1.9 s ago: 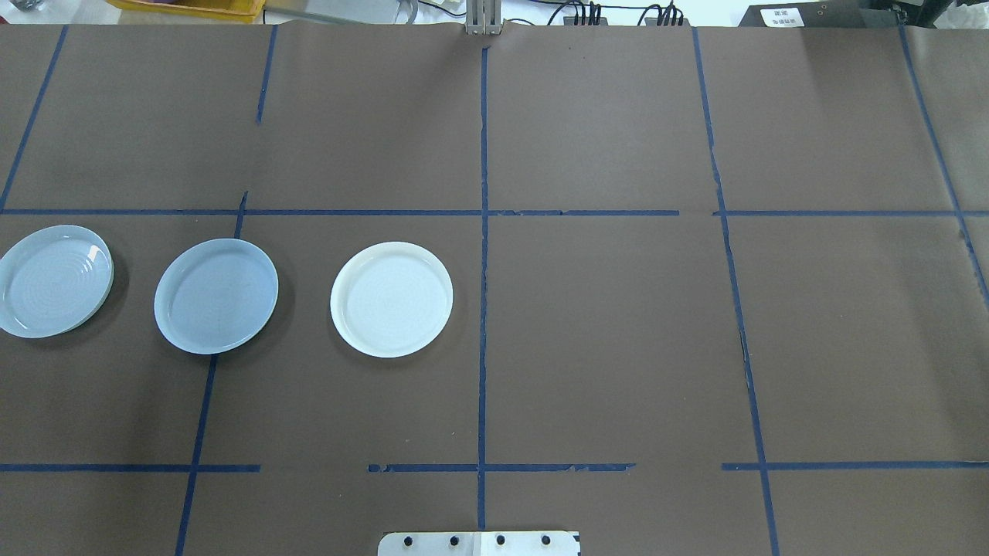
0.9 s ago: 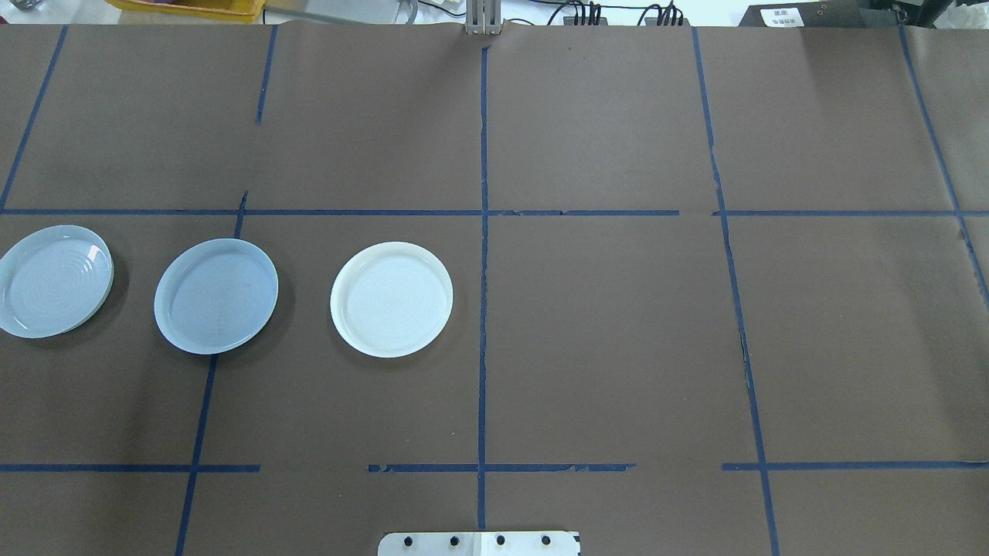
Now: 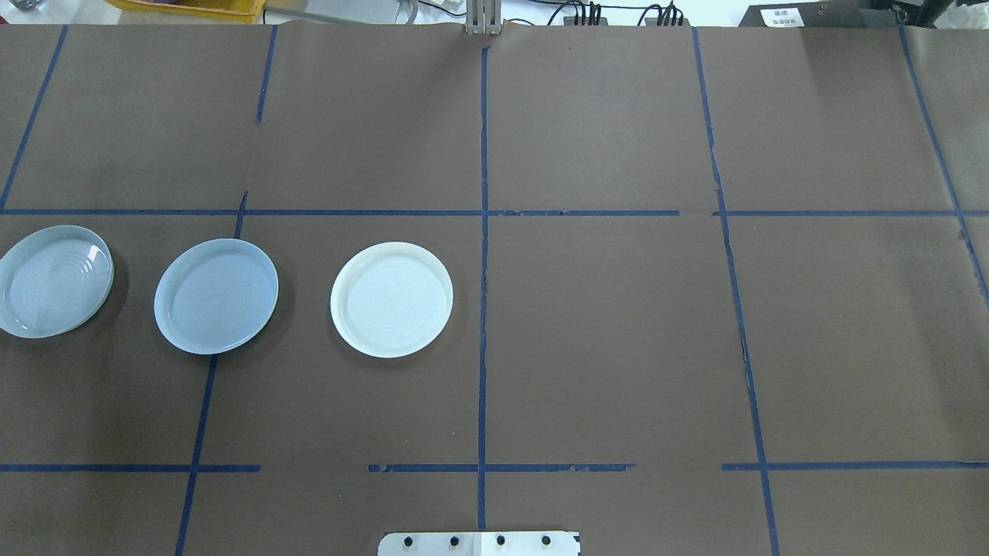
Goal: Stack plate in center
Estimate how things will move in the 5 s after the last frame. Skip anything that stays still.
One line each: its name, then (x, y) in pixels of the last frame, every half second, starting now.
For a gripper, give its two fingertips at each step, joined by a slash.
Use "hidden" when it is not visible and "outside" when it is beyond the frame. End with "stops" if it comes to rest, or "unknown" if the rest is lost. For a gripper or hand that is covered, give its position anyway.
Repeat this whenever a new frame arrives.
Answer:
light blue plate: (54, 281) (54, 281) (54, 281) (54, 282) (55, 280) (60, 265) (80, 255) (137, 254) (182, 261) (206, 279) (214, 291)
gripper: outside outside outside (13, 278)/(0, 287) (7, 274)/(0, 280) (9, 261)/(3, 267) (27, 254)/(21, 260) (82, 260)/(76, 265) (126, 272)/(120, 277) (150, 285)/(143, 292) (187, 272)/(160, 288)

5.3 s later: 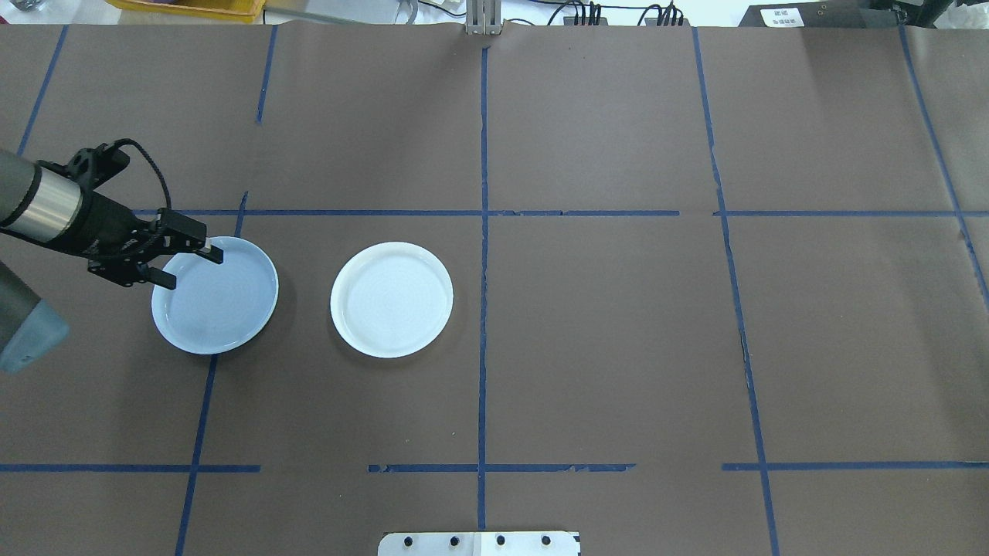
white plate: (391, 300) (391, 300) (391, 300) (393, 300) (397, 286) (388, 259) (298, 256) (224, 281) (203, 295) (204, 296) (213, 295)
gripper: (223, 256)/(175, 283) (318, 246)/(273, 277) (361, 255)/(317, 284) (363, 272)/(330, 292) (353, 280)/(339, 289) (335, 279)/(329, 285) (244, 273)/(238, 278) (166, 290)/(160, 296) (145, 301)/(139, 308) (140, 300)/(130, 307) (128, 283)/(98, 298)

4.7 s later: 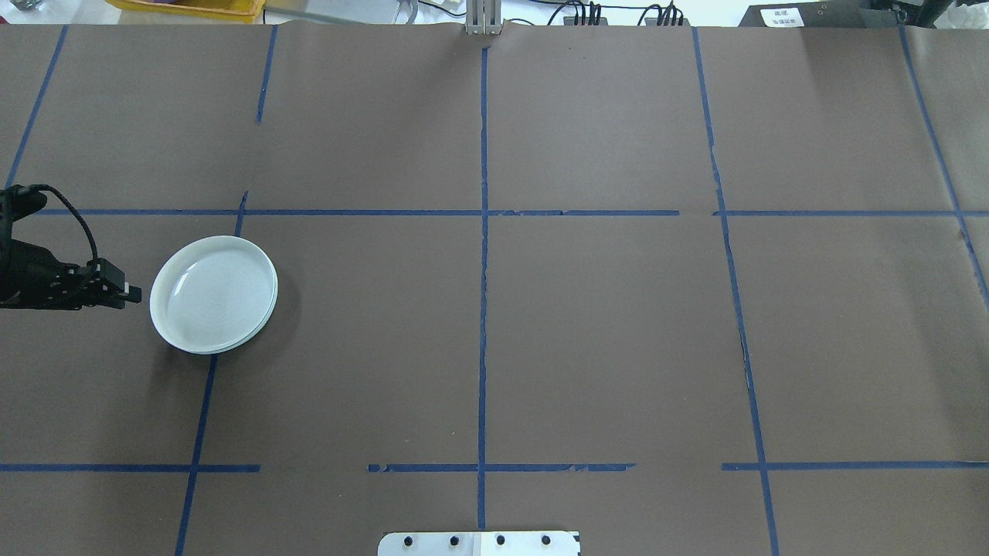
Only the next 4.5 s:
gripper: (142, 295)/(125, 304) (115, 271)/(71, 291) (29, 252)/(10, 275) outside outside outside outside outside outside outside

